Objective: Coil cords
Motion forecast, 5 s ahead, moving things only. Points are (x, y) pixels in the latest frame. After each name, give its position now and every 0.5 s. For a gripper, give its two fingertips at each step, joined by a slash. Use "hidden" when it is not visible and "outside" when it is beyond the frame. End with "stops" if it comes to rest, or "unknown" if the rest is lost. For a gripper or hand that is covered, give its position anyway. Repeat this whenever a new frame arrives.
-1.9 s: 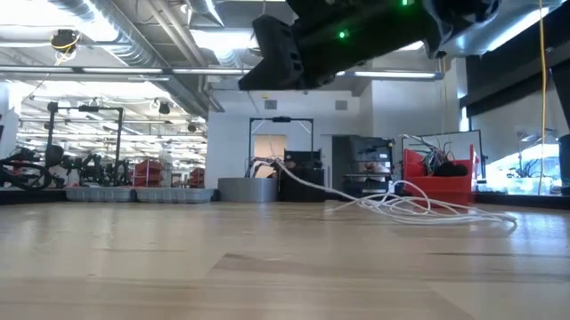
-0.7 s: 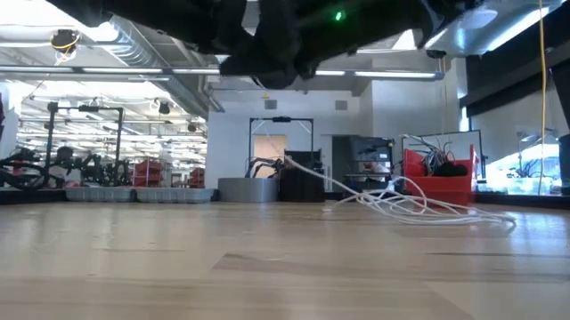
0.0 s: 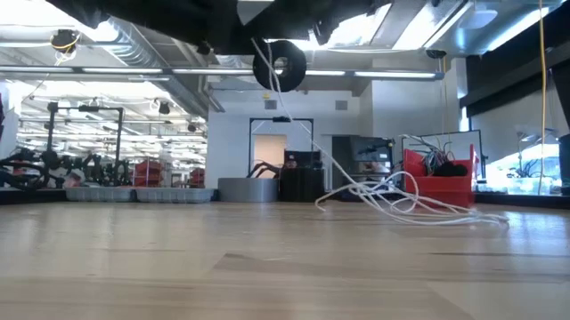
white cord: (390, 187) (387, 196) (382, 196) (381, 196) (381, 196) (381, 196) (381, 196) (381, 196) (379, 196) (397, 198) (449, 203)
black spool: (280, 66) (282, 56) (282, 54) (282, 49) (282, 48) (282, 49) (282, 49) (290, 27) (296, 11) hidden hidden
robot's left gripper: (269, 48)/(269, 48) (270, 38)/(270, 38) (270, 39)/(270, 39) (271, 33)/(271, 33) (271, 33)/(271, 33) (271, 33)/(271, 33) (271, 33)/(271, 33) (275, 20)/(275, 20) outside outside outside
robot's right gripper: (247, 37)/(247, 37) (246, 54)/(246, 54) (333, 103)/(333, 107) (333, 97)/(341, 96) (284, 99)/(294, 109) (283, 124)/(288, 127) (271, 114)/(276, 118) (278, 134)/(279, 135) (246, 111)/(247, 111) (238, 125)/(244, 124) outside

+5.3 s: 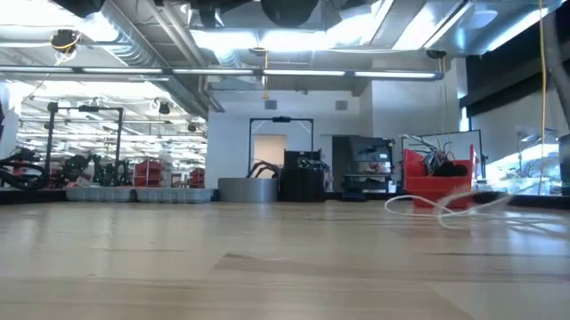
white cord: (481, 206) (488, 210) (496, 213) (503, 217) (500, 199) (499, 196) (499, 196) (500, 193) (499, 185) stops
black spool: (289, 4) (281, 6) (274, 9) (266, 12) (264, 2) (262, 1) (274, 1) (297, 3) (286, 11) hidden hidden
robot's left gripper: outside outside outside outside outside outside outside outside (297, 30)/(299, 22) (335, 32)/(336, 19) (332, 29)/(333, 15)
robot's right gripper: outside (405, 91)/(400, 94) (402, 34)/(399, 44) outside outside outside outside outside (300, 1)/(300, 1) stops

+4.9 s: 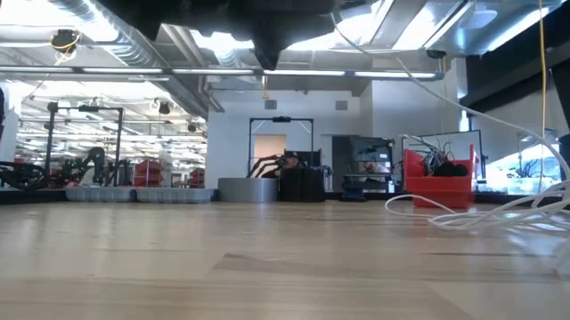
white cord: (499, 187) (498, 189) (471, 192) (419, 193) (390, 192) (392, 190) (395, 192) stops
black spool: hidden hidden hidden hidden (284, 52) (276, 54) (270, 40) (273, 15) hidden hidden hidden
robot's left gripper: (333, 23)/(331, 8) (332, 33)/(335, 22) (305, 80)/(305, 80) (245, 46)/(245, 46) (232, 20)/(232, 20) (269, 3)/(269, 3) (295, 29)/(295, 29) (296, 42)/(296, 42) (297, 56)/(297, 56) (300, 55)/(301, 55) (310, 43)/(311, 42)
robot's right gripper: (300, 2)/(300, 2) (299, 0)/(299, 0) outside outside (298, 44)/(298, 44) (291, 47)/(291, 47) (287, 39)/(287, 39) (285, 12)/(286, 12) outside outside outside

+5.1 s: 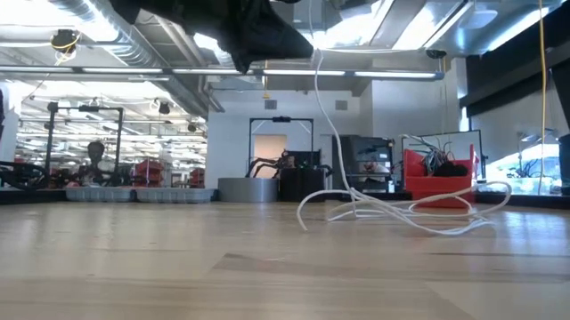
white cord: (392, 196) (392, 196) (392, 196) (390, 195) (338, 190) (307, 188) (309, 188) (310, 188) (316, 182) (327, 171) (338, 160)
black spool: hidden hidden hidden hidden hidden (277, 45) (275, 51) (269, 34) hidden hidden hidden
robot's left gripper: (310, 51)/(311, 50) (312, 55)/(317, 42) (326, 60)/(331, 49) (307, 86)/(307, 86) (233, 44)/(233, 44) (234, 16)/(234, 15) (286, 6)/(286, 6) (295, 31)/(296, 30) (295, 37)/(296, 37) (293, 44)/(294, 44) (284, 62)/(285, 62)
robot's right gripper: outside outside outside outside outside (292, 46)/(292, 46) (290, 46)/(291, 46) (287, 29)/(287, 29) outside outside outside

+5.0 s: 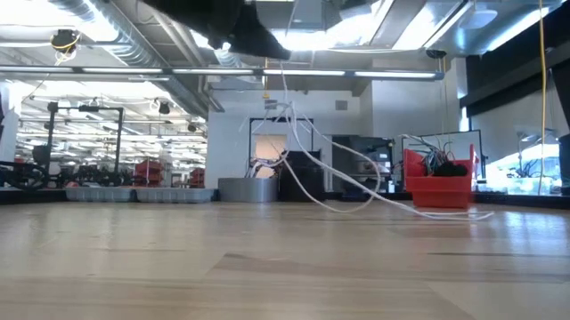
white cord: (338, 160) (258, 139) (243, 126) (264, 126) (290, 136) (308, 144) (296, 167) (263, 189) (265, 186) (272, 181) (272, 181)
black spool: hidden hidden (272, 39) (273, 44) (276, 13) hidden hidden hidden hidden hidden hidden
robot's left gripper: (284, 62)/(285, 62) (224, 36)/(224, 36) outside (268, 3)/(268, 3) (300, 42)/(301, 41) (305, 80)/(305, 80) (303, 154)/(303, 155) (246, 192)/(243, 200) (222, 103)/(219, 104) (304, 39)/(309, 34) (315, 72)/(317, 72)
robot's right gripper: outside outside (287, 33)/(287, 33) (291, 53)/(291, 52) (287, 18)/(287, 18) outside outside outside outside outside outside

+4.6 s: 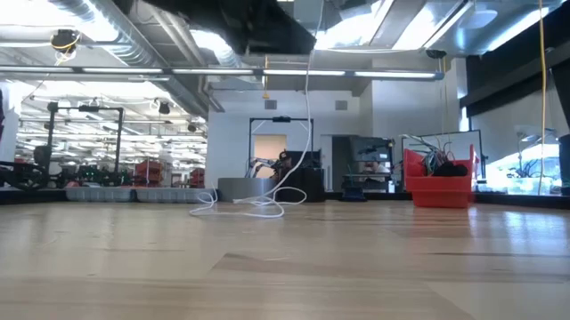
white cord: (272, 181) (272, 181) (247, 180) (238, 177) (251, 176) (259, 174) (268, 172) (273, 163) (252, 141) (254, 142) (265, 150)
black spool: hidden hidden hidden (279, 67) (276, 73) (279, 33) (281, 1) hidden (303, 16) (283, 51) (265, 58)
robot's left gripper: (309, 49)/(315, 46) (314, 73)/(314, 73) (245, 67)/(245, 67) (217, 33)/(217, 33) (265, 16)/(265, 16) (288, 59)/(288, 59) (290, 62)/(290, 62) (260, 78)/(261, 78) (242, 4)/(242, 4) (247, 0)/(248, 0) (281, 16)/(282, 16)
robot's right gripper: outside outside outside (295, 48)/(295, 48) (290, 64)/(290, 64) (284, 30)/(284, 30) outside outside (314, 22)/(314, 22) (292, 67)/(292, 67) (281, 52)/(281, 52)

